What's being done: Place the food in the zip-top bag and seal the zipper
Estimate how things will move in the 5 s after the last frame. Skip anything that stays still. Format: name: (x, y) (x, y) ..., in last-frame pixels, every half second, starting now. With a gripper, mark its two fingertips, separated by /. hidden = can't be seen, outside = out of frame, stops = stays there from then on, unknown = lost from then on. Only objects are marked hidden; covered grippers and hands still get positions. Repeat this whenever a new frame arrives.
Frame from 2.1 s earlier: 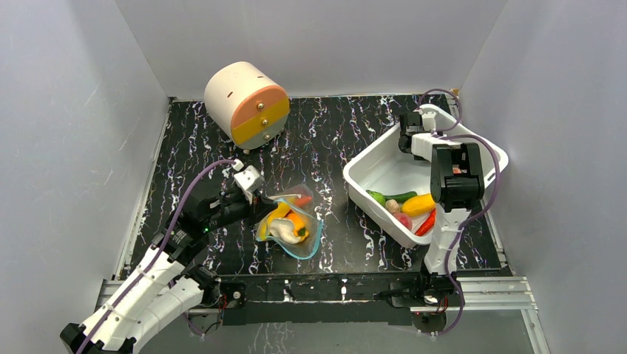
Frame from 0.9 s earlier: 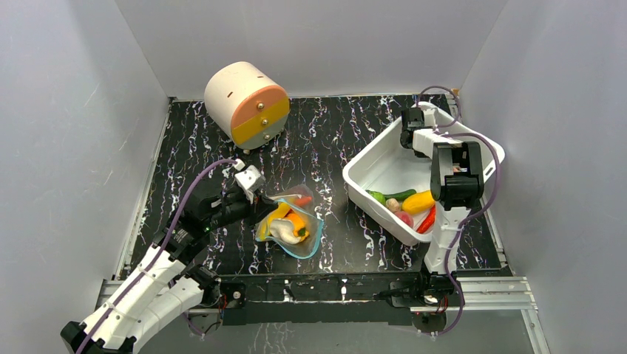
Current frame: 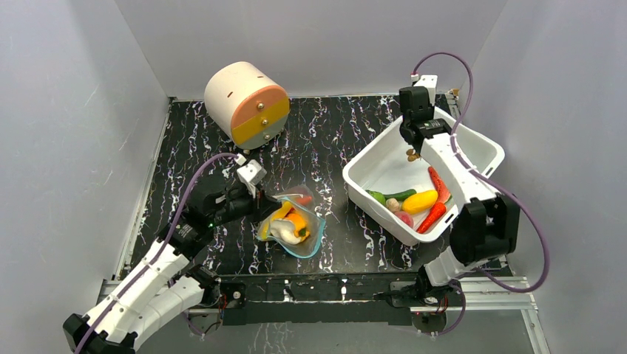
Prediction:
clear zip-top bag with food: (293, 221) (293, 213) (294, 210) (294, 208) (294, 209) (294, 211) (294, 214) stops
brown longan bunch on twigs: (414, 151) (398, 147) (368, 157) (338, 177) (313, 201) (305, 210) (308, 213) (312, 213) (315, 213) (314, 212) (310, 216)
robot's left gripper: (281, 204)/(281, 204) (286, 190)/(286, 190) (288, 185)/(288, 185) (288, 183)/(288, 183) (289, 184)/(289, 184) (291, 188)/(291, 188) (291, 190)/(291, 190) (290, 191)/(290, 191) (289, 190)/(289, 190) (292, 189)/(292, 189) (296, 192)/(296, 192)
robot's right gripper: (421, 125)/(421, 125) (395, 120)/(395, 120) (367, 138)/(367, 138) (343, 159)/(343, 159) (304, 197)/(304, 197) (302, 205)/(302, 205) (310, 201)/(310, 201) (317, 198)/(317, 198) (320, 197)/(320, 197) (313, 201)/(313, 201) (300, 207)/(300, 207)

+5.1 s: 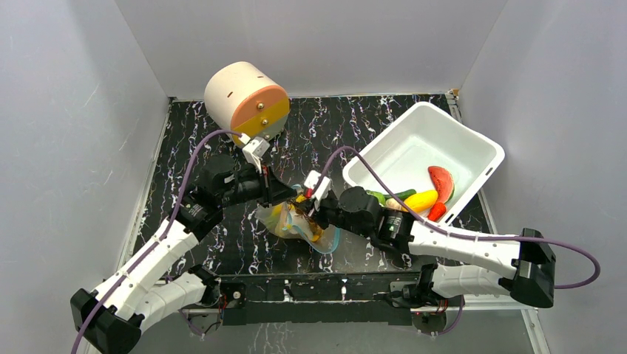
clear zip-top bag with food: (298, 217) (295, 216) (297, 221) (298, 213) (296, 205) (296, 205) (297, 202) (297, 199) (296, 198) (294, 201) (291, 205)
brown longan bunch on twigs: (310, 216) (309, 211) (310, 217) (307, 208) (302, 200) (301, 199) (298, 193) (297, 188) (294, 187) (291, 191) (291, 195)
robot's left gripper: (296, 192)/(296, 192) (298, 193)/(298, 193) (284, 196)/(290, 205) (278, 215)/(281, 229) (282, 216)/(285, 229) (284, 209)/(287, 217) (286, 210)/(286, 210) (285, 210)/(285, 210) (283, 211)/(283, 211) (282, 215)/(282, 215) (281, 217)/(281, 217)
robot's right gripper: (298, 205)/(298, 205) (305, 211)/(305, 211) (298, 208)/(298, 208) (290, 190)/(290, 190) (287, 188)/(287, 188) (287, 188)/(287, 188) (290, 191)/(296, 187) (296, 211)/(302, 200) (292, 214)/(292, 214) (286, 220)/(286, 220) (293, 228)/(293, 218)

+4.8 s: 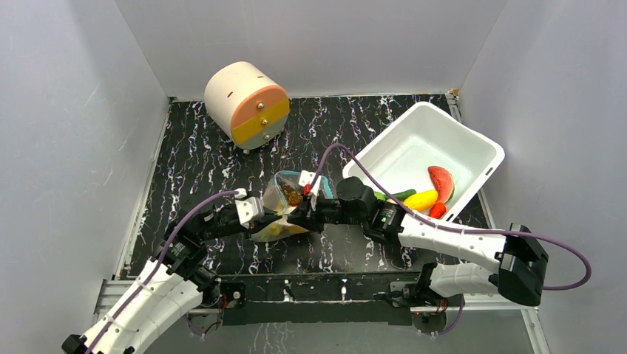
clear zip-top bag with food: (292, 204) (290, 206) (290, 207) (290, 208) (290, 210) (292, 214) (292, 219) (291, 220) (292, 223) (294, 233) (294, 234)
brown longan bunch on twigs: (291, 194) (291, 196) (291, 197) (292, 198) (294, 200) (299, 204) (301, 207) (301, 209) (302, 209) hidden hidden
robot's right gripper: (286, 220)/(286, 219) (293, 228)/(293, 218) (281, 224)/(280, 214) (277, 223)/(277, 216) (278, 219)/(278, 219) (286, 216)/(286, 216) (294, 215)/(294, 215) (290, 221)/(290, 221) (291, 218)/(291, 218) (297, 214)/(297, 214) (300, 215)/(300, 215)

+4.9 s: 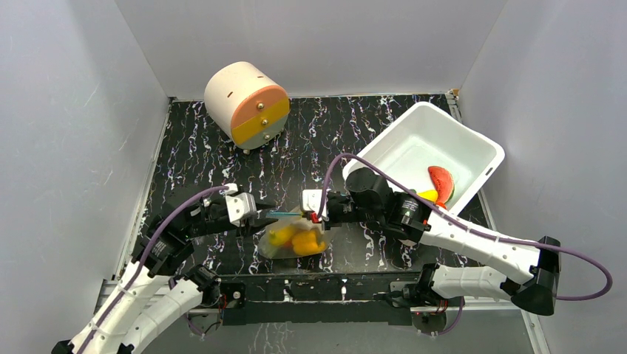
clear zip-top bag with food: (294, 234) (294, 233) (295, 233) (291, 229) (291, 226) (293, 224) (294, 229) (297, 238) (293, 239) (288, 230) (283, 220)
brown longan bunch on twigs: hidden hidden hidden (306, 220) (310, 218) (312, 214) (315, 220) (318, 231) (310, 232) (297, 224) (286, 214)
robot's left gripper: (275, 207)/(278, 217) (278, 203)/(282, 222) (285, 214)/(285, 214) (276, 210)/(276, 210) (268, 205)/(268, 205) (264, 204)/(264, 204) (263, 203)/(263, 203) (262, 212)/(262, 212) (250, 202)/(256, 214) (236, 186)/(254, 207) (237, 185)/(260, 210)
robot's right gripper: (301, 214)/(301, 214) (296, 214)/(296, 214) (294, 214)/(294, 214) (298, 206)/(298, 206) (314, 199)/(314, 199) (330, 196)/(330, 196) (347, 198)/(348, 198) (348, 219)/(348, 219) (331, 217)/(331, 217) (316, 189)/(316, 189) (317, 173)/(317, 173)

